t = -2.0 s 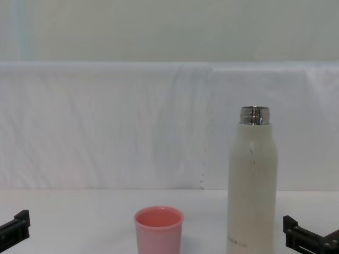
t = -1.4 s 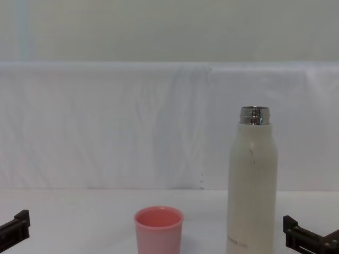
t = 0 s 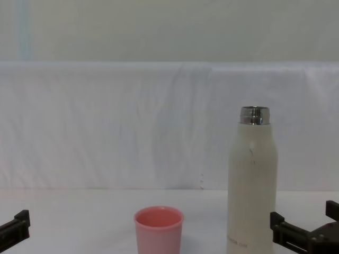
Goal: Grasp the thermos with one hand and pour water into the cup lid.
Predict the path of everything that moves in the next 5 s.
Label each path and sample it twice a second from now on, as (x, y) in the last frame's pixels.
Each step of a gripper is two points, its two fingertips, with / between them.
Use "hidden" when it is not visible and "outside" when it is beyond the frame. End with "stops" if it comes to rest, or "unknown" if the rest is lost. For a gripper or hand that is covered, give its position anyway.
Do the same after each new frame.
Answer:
robot's right gripper: (271, 212)/(324, 204) (270, 209)/(320, 202) (261, 209)/(307, 202) (250, 202)/(294, 196) (242, 190)/(284, 186) (236, 186)/(277, 182) (235, 183)/(276, 179) (231, 179)/(273, 175) (233, 178)/(274, 174) (231, 178)/(272, 174) (226, 177)/(267, 172)

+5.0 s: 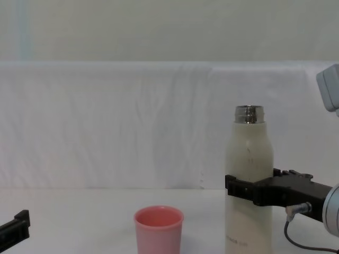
cream thermos bottle: (249, 187) (251, 187) (252, 187) (252, 187) (251, 187) (251, 187) (255, 182) (265, 170) (271, 164) (267, 165) (256, 171)
robot's right gripper: (226, 177)/(267, 172) (228, 178)/(268, 173) (229, 177)/(269, 172) (227, 175)/(267, 171) (227, 175)/(265, 171) (227, 175)/(265, 171) (228, 173)/(266, 168) (237, 158)/(276, 150) (247, 161)/(286, 144) (237, 167)/(273, 142) (230, 181)/(261, 147)

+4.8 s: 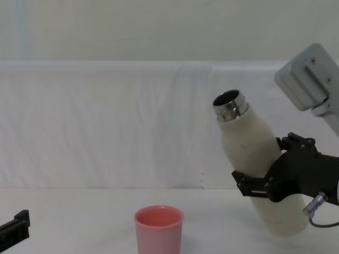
cream thermos bottle: (261, 166) (249, 178) (244, 183) (239, 188) (237, 192) stops
robot's right gripper: (234, 172)/(267, 142) (224, 190)/(252, 153) (222, 197)/(244, 157) (219, 202)/(237, 159) (221, 208)/(235, 163) (222, 212)/(232, 165) (224, 212)/(232, 165) (223, 211)/(230, 163) (223, 215)/(228, 168) (224, 216)/(227, 169) (225, 214)/(227, 167)

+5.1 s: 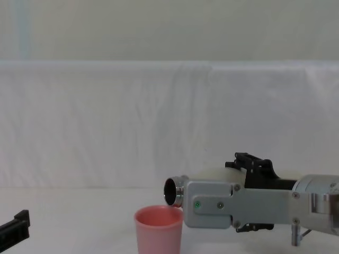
cream thermos bottle: (236, 194) (236, 192) (235, 191) (235, 190) (235, 189) (236, 189) (236, 189) (236, 187) (240, 179) (249, 166) (258, 158)
robot's right gripper: (225, 213)/(227, 165) (226, 210)/(227, 164) (225, 210)/(225, 163) (225, 209)/(225, 162) (226, 208)/(226, 161) (226, 208)/(226, 161) (226, 208)/(226, 161) (226, 208)/(225, 161) (221, 194)/(234, 149) (226, 175)/(252, 138) (232, 161)/(266, 135)

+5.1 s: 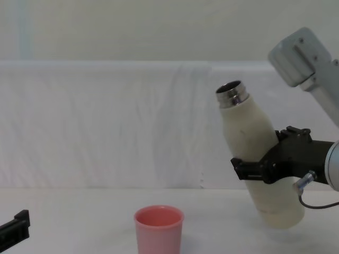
cream thermos bottle: (260, 157) (262, 162) (253, 173) (242, 174) (236, 177) (235, 182) (237, 185) stops
robot's right gripper: (234, 158)/(268, 135) (236, 159)/(273, 144) (227, 164)/(265, 156) (218, 164)/(256, 158) (210, 167)/(248, 162) (212, 171)/(249, 167) (214, 174)/(251, 169) (214, 174)/(251, 170) (213, 174)/(252, 170) (213, 175)/(252, 170) (216, 177)/(256, 173)

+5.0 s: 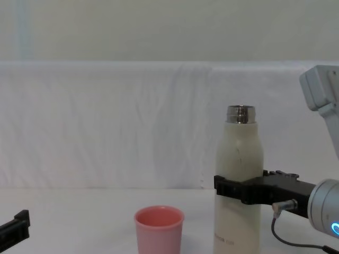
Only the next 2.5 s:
robot's right gripper: (216, 177)/(256, 173) (223, 177)/(263, 173) (231, 177)/(272, 174) (251, 185)/(294, 182) (249, 214)/(292, 209) (247, 217)/(289, 212)

